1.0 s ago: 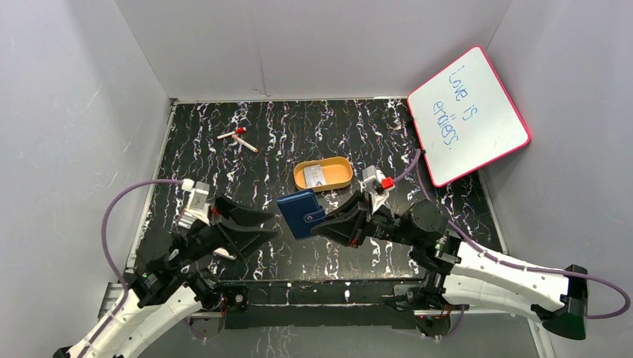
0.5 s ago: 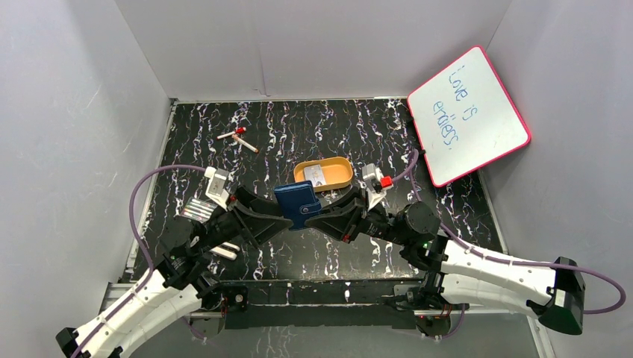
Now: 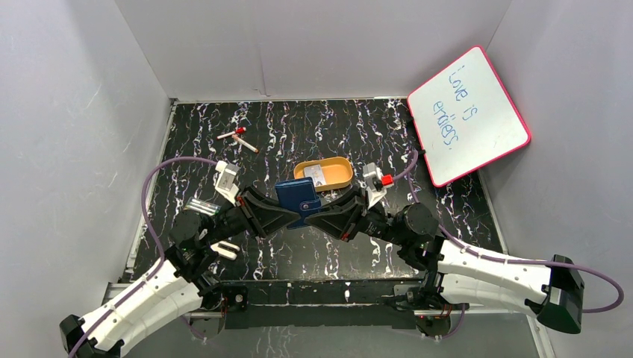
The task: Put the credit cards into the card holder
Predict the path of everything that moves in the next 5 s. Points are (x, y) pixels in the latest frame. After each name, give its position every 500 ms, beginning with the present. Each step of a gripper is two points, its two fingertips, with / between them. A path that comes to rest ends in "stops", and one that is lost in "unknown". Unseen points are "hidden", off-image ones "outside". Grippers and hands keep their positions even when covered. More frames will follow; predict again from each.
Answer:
blue card holder: (299, 203) (296, 217) (296, 233) (296, 235) (297, 231) (284, 213) (278, 225) (288, 232) (305, 225) (313, 225) (314, 225)
robot's left gripper: (302, 212)/(302, 215) (296, 224)/(296, 228) (296, 240)/(295, 245) (295, 241)/(294, 247) (296, 241)/(295, 244) (282, 217)/(283, 219) (276, 224)/(279, 224) (279, 236)/(281, 235) (303, 231)/(305, 230) (316, 229)/(319, 227) (311, 230)/(316, 228)
robot's right gripper: (304, 216)/(305, 213) (314, 225)/(317, 202) (304, 232)/(305, 212) (303, 226)/(302, 225) (305, 224)/(305, 222) (313, 212)/(326, 195) (347, 198)/(369, 187) (343, 213)/(365, 204) (345, 213)/(367, 206) (340, 217)/(362, 210) (337, 218)/(359, 211)

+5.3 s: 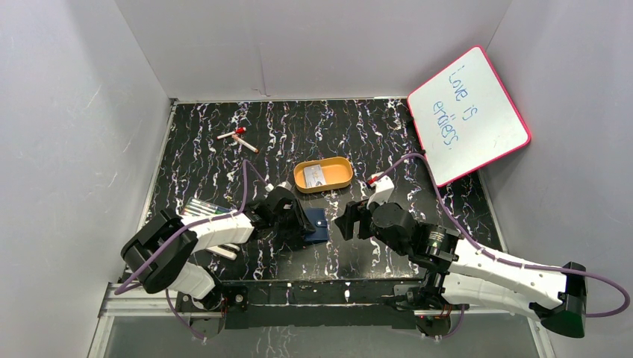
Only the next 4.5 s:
robot's left gripper: (306, 232)/(313, 229) (299, 231)/(310, 226) (287, 220)/(301, 217) (302, 236)/(316, 237) (276, 220)/(301, 217) (249, 207)/(279, 195) (222, 145)/(259, 140) (215, 98)/(258, 95) (187, 102)/(231, 100) (192, 72)/(238, 69)
robot's right gripper: (336, 219)/(358, 212) (336, 219)/(358, 212) (337, 219)/(359, 212) (336, 221)/(357, 214) (335, 217)/(359, 209) (342, 161)/(371, 162) (379, 99)/(414, 99) (353, 89)/(392, 85) (321, 124)/(358, 107) (323, 95)/(365, 79)

